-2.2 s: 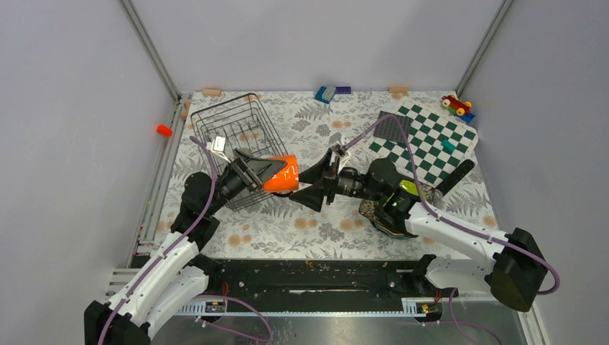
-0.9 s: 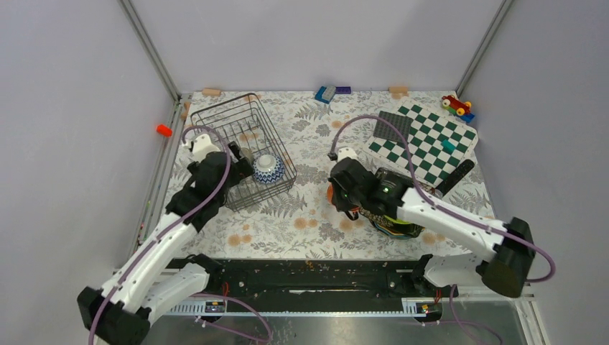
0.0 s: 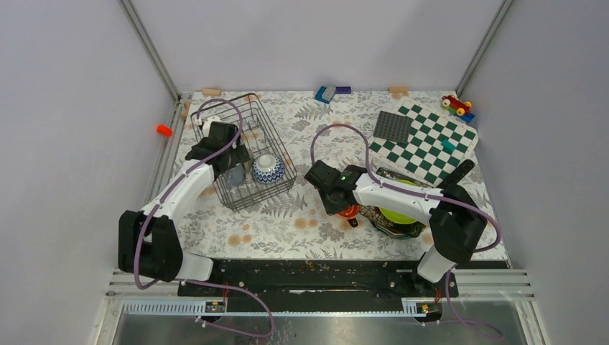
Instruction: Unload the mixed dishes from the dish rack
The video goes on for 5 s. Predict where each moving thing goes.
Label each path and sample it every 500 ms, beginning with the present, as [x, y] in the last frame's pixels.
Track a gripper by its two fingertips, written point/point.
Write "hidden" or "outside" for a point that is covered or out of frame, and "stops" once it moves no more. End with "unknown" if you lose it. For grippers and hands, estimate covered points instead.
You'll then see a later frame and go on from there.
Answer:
grey-blue mug with white inside: [235, 174] [235, 174] [235, 174] [236, 173] [235, 172] [229, 168] [228, 160] [244, 155] [272, 157] [276, 160] [312, 178]
robot's left gripper: [215, 167]/[241, 157] [222, 165]/[245, 156] [223, 168]/[242, 160] [221, 172]/[241, 164] [226, 170]/[240, 165] [220, 166]/[235, 161] [213, 161]/[228, 154] [242, 156]/[252, 151] [262, 159]/[264, 156] [265, 161]/[265, 160] [247, 163]/[261, 155]
robot's right gripper: [334, 210]/[336, 209] [327, 206]/[345, 200] [324, 195]/[352, 187] [327, 194]/[355, 188] [329, 195]/[357, 188] [331, 194]/[359, 187] [333, 190]/[361, 185] [306, 192]/[326, 181] [285, 181]/[300, 167] [278, 168]/[278, 167] [311, 183]/[311, 183]

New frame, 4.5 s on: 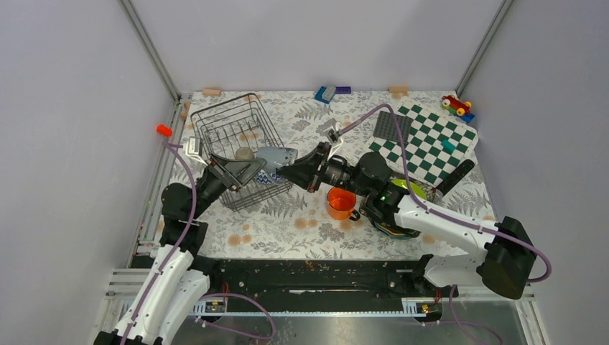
grey-blue mug with white inside: [276, 160] [316, 180] [359, 231] [368, 237] stops
small beige cup: [245, 158] [245, 158] [245, 158] [245, 158] hidden [245, 158] [245, 158] [244, 158] [248, 153] [268, 150] [286, 168]
robot's left gripper: [265, 161]/[266, 160] [244, 163]/[259, 155] [231, 172]/[254, 162] [234, 172]/[258, 161] [239, 168]/[264, 159] [237, 161]/[262, 152] [232, 160]/[253, 152] [237, 160]/[252, 154] [229, 152]/[245, 143] [272, 147]/[278, 144] [288, 161]/[286, 167]
robot's right gripper: [278, 168]/[278, 168] [314, 185]/[315, 185] [347, 232]/[348, 231] [360, 244]/[361, 243] [349, 245]/[368, 236] [343, 228]/[368, 216] [353, 215]/[380, 206] [359, 211]/[386, 204] [351, 204]/[376, 198] [309, 199]/[325, 188] [291, 196]/[298, 181]

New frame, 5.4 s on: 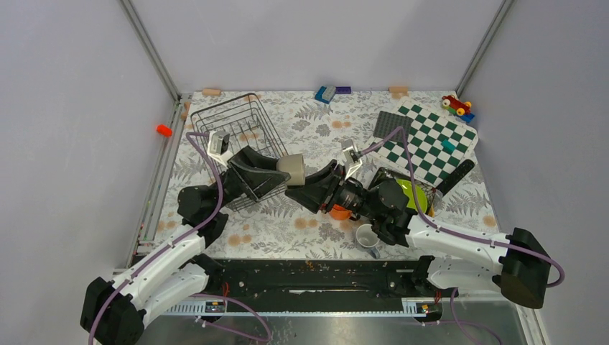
small beige cup: [290, 170] [292, 172] [309, 200] [320, 226] [322, 230] stops
robot's left gripper: [294, 164]/[290, 172] [295, 164]/[292, 178] [248, 165]/[269, 159] [233, 180]/[258, 170] [230, 180]/[255, 168] [234, 176]/[256, 163] [239, 174]/[259, 160] [247, 170]/[264, 156] [246, 172]/[263, 157] [247, 174]/[263, 158] [250, 176]/[266, 160]
robot's right gripper: [286, 190]/[287, 183] [290, 189]/[290, 187] [314, 211]/[316, 209] [325, 241]/[327, 239] [329, 244]/[331, 242] [321, 246]/[339, 232] [297, 214]/[321, 197] [274, 161]/[300, 149] [269, 158]/[292, 148] [273, 163]/[296, 153] [276, 161]/[297, 153]

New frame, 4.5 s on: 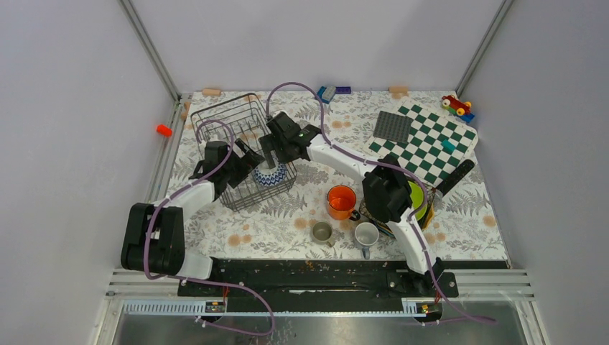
patterned bowl, blue outside and red inside: [269, 172] [272, 172] [281, 169] [282, 167] [281, 167] [279, 166] [277, 160] [278, 145] [312, 183] [316, 190] [321, 186]
wire dish rack: [243, 152] [245, 152] [253, 149] stops
robot's left gripper: [247, 174]/[263, 158] [251, 175]/[267, 160] [258, 172]/[273, 158] [271, 172]/[284, 158] [282, 163]/[287, 155] [284, 159]/[288, 153] [286, 153]/[287, 150] [293, 141]/[296, 143] [315, 196]/[314, 201] [315, 200]/[312, 204] [323, 180]/[317, 208]
robot's right gripper: [273, 163]/[296, 153] [276, 161]/[298, 154] [291, 156]/[303, 156] [293, 153]/[302, 153] [291, 155]/[302, 155] [291, 155]/[312, 156] [289, 144]/[314, 147] [310, 146]/[336, 147] [346, 164]/[369, 164] [323, 198]/[336, 197] [333, 189]/[334, 189]

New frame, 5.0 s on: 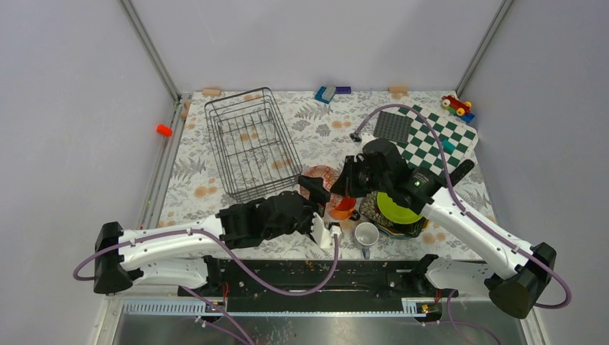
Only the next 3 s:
patterned bowl, blue outside and red inside: [321, 186] [333, 153] [336, 162] [341, 168] stops
robot's left gripper: [322, 180]/[317, 209] [292, 172]/[315, 199] [231, 171]/[258, 162] [233, 179]/[258, 168] [229, 179]/[254, 167] [215, 178]/[239, 164] [210, 180]/[234, 165]
robot's right gripper: [333, 188]/[334, 188] [347, 157]/[347, 157] [352, 167]/[352, 167] [349, 169]/[360, 171] [361, 142]/[388, 148] [422, 182]/[449, 198] [430, 189]/[454, 206]

